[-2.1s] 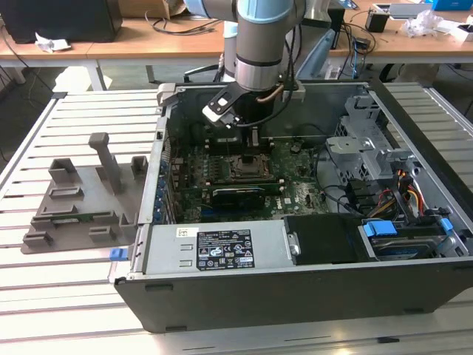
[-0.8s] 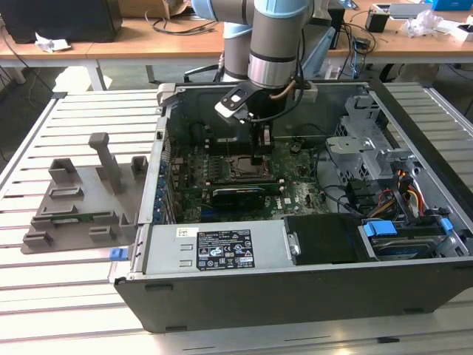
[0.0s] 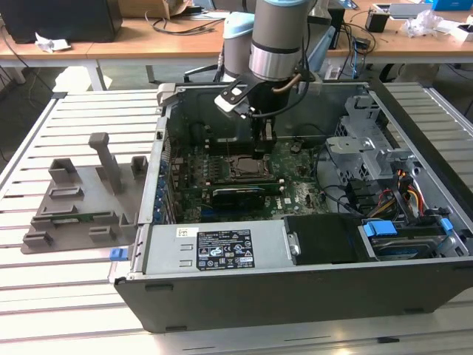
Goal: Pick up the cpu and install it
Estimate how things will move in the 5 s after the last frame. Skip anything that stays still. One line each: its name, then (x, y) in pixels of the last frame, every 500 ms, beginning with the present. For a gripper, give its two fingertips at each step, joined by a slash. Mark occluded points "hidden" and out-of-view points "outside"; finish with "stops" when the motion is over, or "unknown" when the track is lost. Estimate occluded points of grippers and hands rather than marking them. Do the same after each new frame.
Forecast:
gripper: (260, 158)/(260, 158) (261, 148)/(261, 148) stops

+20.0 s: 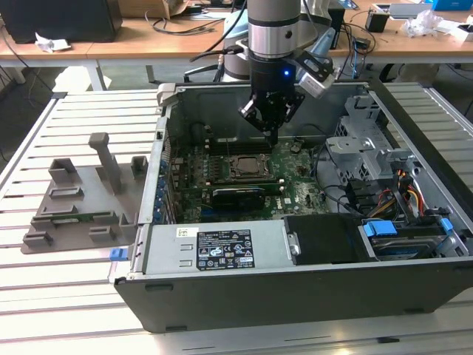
gripper: (275, 144)/(275, 145) (275, 145)/(275, 145) (275, 145)/(274, 145) (274, 145)/(274, 145) (273, 146)/(273, 146) (272, 146)/(272, 146) (269, 147)/(269, 147) (269, 147)/(268, 147) (266, 147)/(266, 147) (261, 147)/(261, 147) (260, 147)/(260, 147)

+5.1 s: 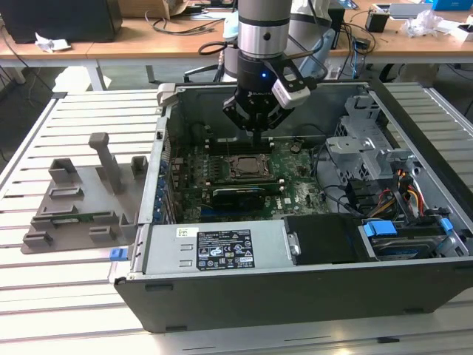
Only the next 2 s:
gripper: (259, 147)/(259, 147) (256, 147)/(256, 147) (254, 147)/(253, 147) (251, 147)/(251, 147) (250, 147)/(249, 147)

